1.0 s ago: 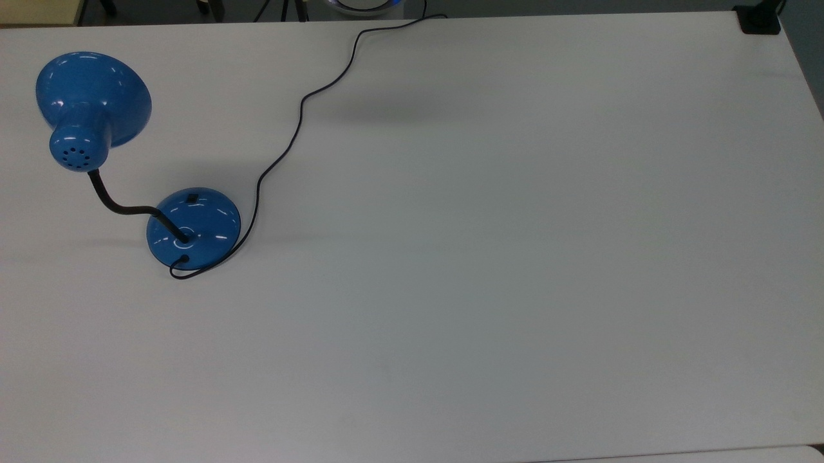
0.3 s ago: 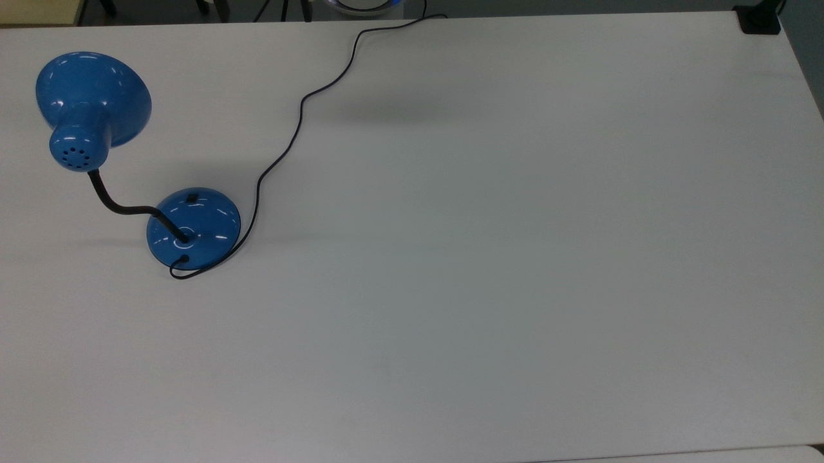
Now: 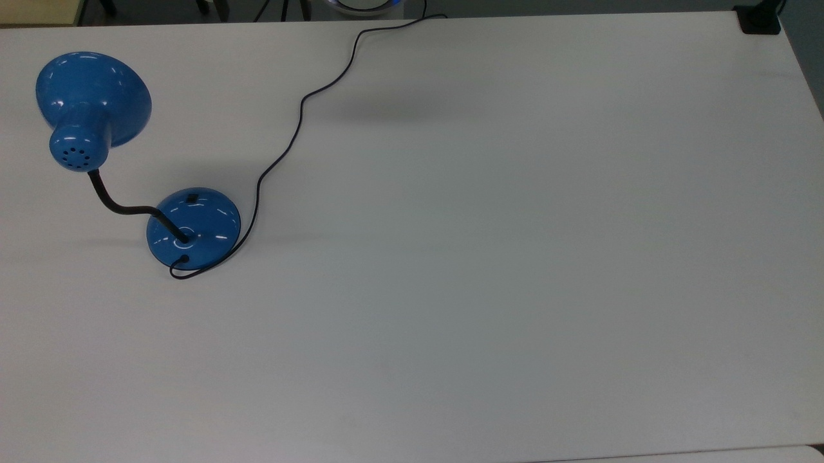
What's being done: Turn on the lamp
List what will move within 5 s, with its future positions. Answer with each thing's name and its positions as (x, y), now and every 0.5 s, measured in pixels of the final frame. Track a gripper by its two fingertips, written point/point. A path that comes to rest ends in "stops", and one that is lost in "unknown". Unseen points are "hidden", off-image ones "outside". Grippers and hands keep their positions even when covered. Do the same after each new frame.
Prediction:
gripper: (228, 16)/(302, 16) (184, 18)/(250, 4) (177, 69)/(211, 58) (182, 122)/(182, 122) (180, 174)/(180, 174) (182, 198)/(182, 198) (182, 202)/(182, 202) (181, 207)/(182, 207) (186, 173)/(188, 173) (181, 72)/(183, 72) (217, 31)/(220, 31)

